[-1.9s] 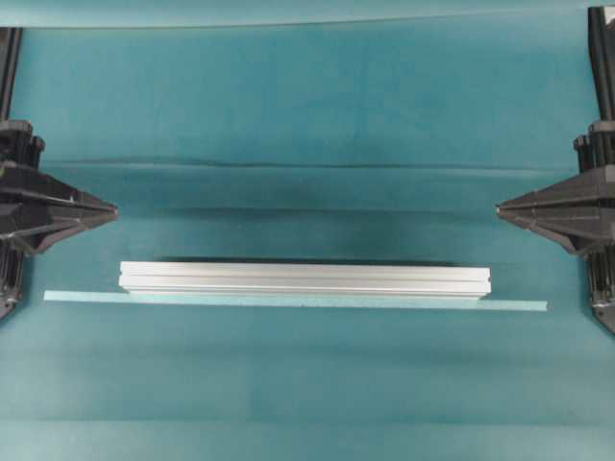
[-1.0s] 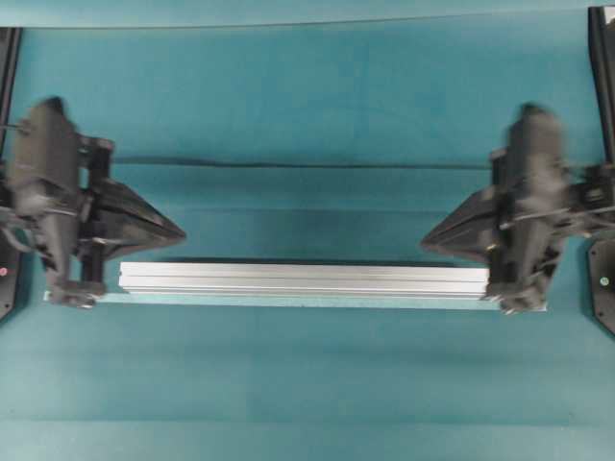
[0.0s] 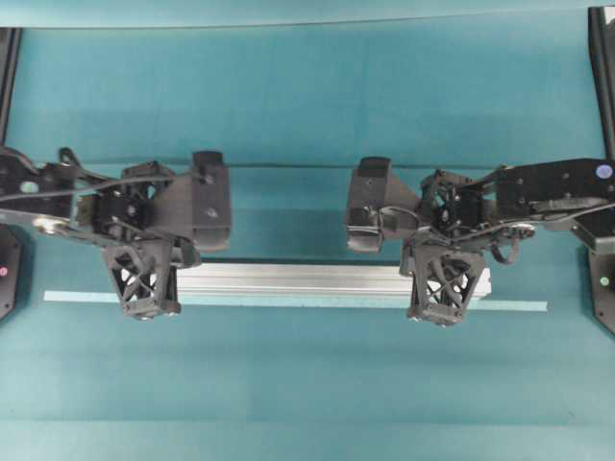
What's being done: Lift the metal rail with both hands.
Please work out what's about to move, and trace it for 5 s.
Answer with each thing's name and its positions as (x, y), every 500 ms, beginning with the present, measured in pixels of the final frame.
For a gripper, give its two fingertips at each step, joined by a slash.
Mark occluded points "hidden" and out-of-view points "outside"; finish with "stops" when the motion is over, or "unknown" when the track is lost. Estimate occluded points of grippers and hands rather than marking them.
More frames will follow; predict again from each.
silver metal rail: (305, 279) (305, 279) (305, 279) (305, 279) (305, 279) (305, 279) (305, 279) (305, 279) (304, 277) (304, 265) (304, 240)
robot's left gripper: (214, 263)/(214, 263) (221, 264)/(221, 264) (224, 232)/(223, 295) (226, 248)/(220, 310) (227, 252)/(222, 312) (224, 257)/(220, 314) (224, 263)/(219, 312) (227, 279)/(225, 300) (226, 278)/(224, 300) (222, 262)/(220, 286) (216, 231)/(215, 257)
robot's right gripper: (399, 277)/(399, 273) (398, 279)/(399, 273) (394, 309)/(397, 247) (389, 311)/(392, 251) (388, 315)/(392, 257) (392, 314)/(396, 258) (391, 313)/(395, 261) (392, 300)/(394, 277) (391, 300)/(393, 276) (397, 284)/(399, 258) (405, 264)/(408, 236)

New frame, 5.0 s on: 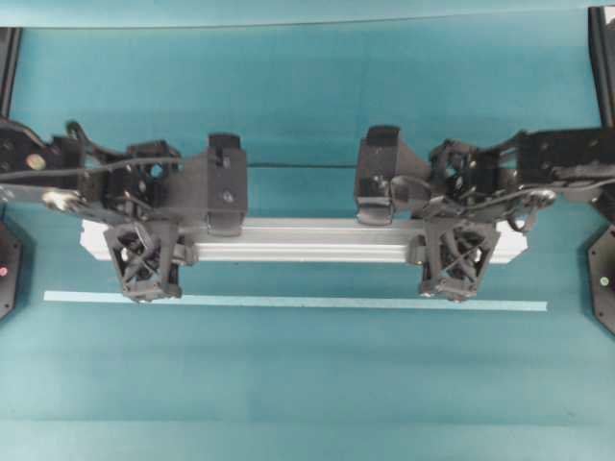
silver metal rail: (304, 240) (304, 221) (311, 190) (313, 162) (313, 148) (313, 136) (310, 160) (307, 193) (304, 224) (304, 246) (304, 267)
robot's left gripper: (216, 232)/(215, 257) (208, 214)/(208, 241) (206, 183)/(206, 212) (201, 150)/(202, 184) (201, 126)/(202, 161) (199, 126)/(201, 161) (199, 134)/(201, 168) (211, 182)/(212, 211) (218, 220)/(218, 245) (220, 248)/(219, 271) (222, 264)/(221, 286)
robot's right gripper: (404, 264)/(408, 236) (414, 248)/(417, 218) (429, 224)/(433, 190) (451, 199)/(455, 163) (462, 178)/(467, 138) (462, 177)/(467, 137) (460, 189)/(465, 152) (427, 225)/(432, 193) (415, 255)/(418, 227) (408, 270)/(412, 244) (395, 286)/(398, 262)

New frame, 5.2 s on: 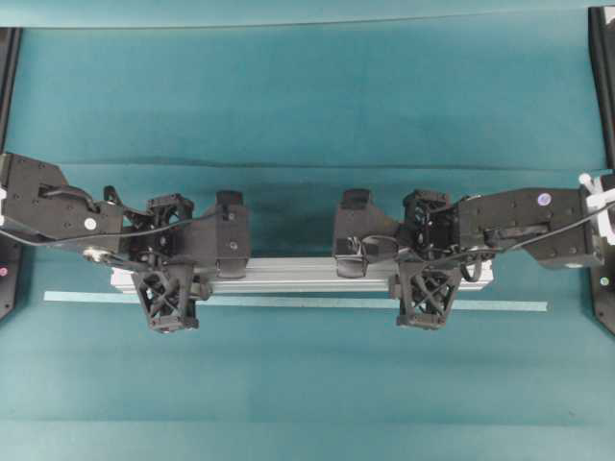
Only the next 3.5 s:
robot's left gripper: (221, 270)/(220, 292) (223, 273)/(222, 294) (225, 274)/(224, 296) (225, 275)/(224, 296) (227, 276)/(226, 298) (228, 262)/(226, 312) (233, 254)/(231, 308) (212, 236)/(208, 295)
robot's right gripper: (392, 291)/(394, 266) (396, 298)/(398, 274) (396, 300)/(398, 275) (395, 301)/(398, 277) (396, 301)/(399, 277) (398, 316)/(405, 262) (393, 311)/(400, 255) (392, 292)/(399, 230)

